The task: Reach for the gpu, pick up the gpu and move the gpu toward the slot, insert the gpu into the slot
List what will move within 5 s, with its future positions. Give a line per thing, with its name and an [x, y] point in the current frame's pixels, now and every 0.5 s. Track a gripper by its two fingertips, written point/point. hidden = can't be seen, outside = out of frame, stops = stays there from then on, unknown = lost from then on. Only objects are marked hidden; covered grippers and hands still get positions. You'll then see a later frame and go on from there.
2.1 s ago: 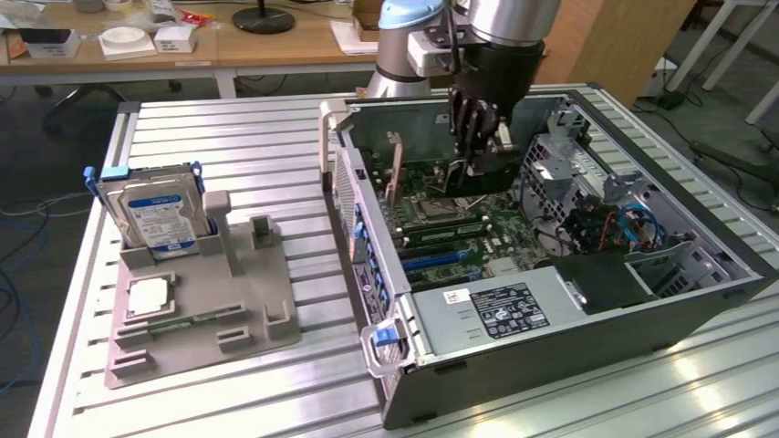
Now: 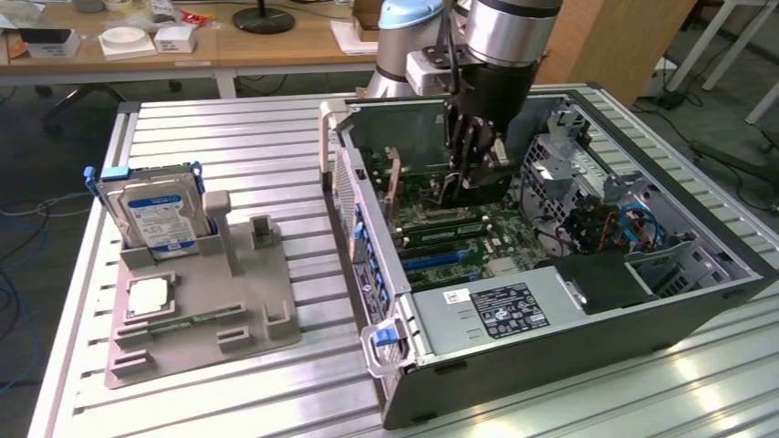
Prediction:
graphics card: [452, 189] [452, 194] [452, 200] [452, 202] [452, 205] [452, 207] [452, 209] [451, 211] stops
gripper: [455, 191]/[460, 200] [454, 197]/[459, 206] [456, 199]/[460, 208] [455, 202]/[460, 211] [456, 205]/[461, 214] [455, 208]/[460, 217] [456, 211]/[461, 220] [456, 213]/[461, 222] [454, 214]/[458, 223] stops

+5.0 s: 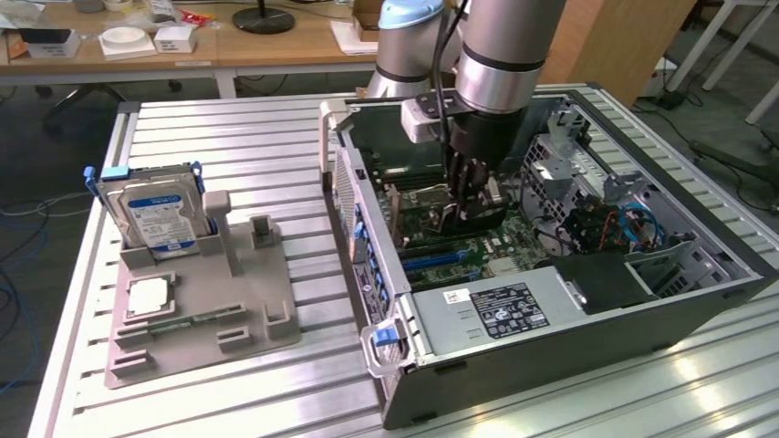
graphics card: [449, 215] [448, 218] [448, 220] [447, 222] [446, 224] [445, 226] [444, 228] [443, 230] stops
gripper: [454, 219]/[459, 228] [453, 221]/[457, 230] [451, 223]/[456, 232] [451, 225]/[455, 234] [450, 227]/[454, 236] [448, 229]/[452, 238] [446, 231]/[450, 240] [444, 232]/[449, 242] stops

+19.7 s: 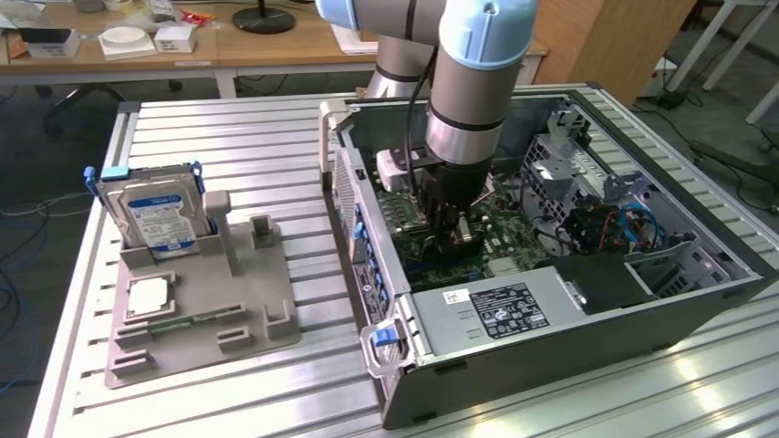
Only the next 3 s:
gripper: [432, 250]/[436, 259] [432, 250]/[436, 259] [433, 242]/[439, 255] [436, 234]/[442, 248] [438, 230]/[444, 243] [440, 235]/[442, 238] [441, 237]/[441, 237]

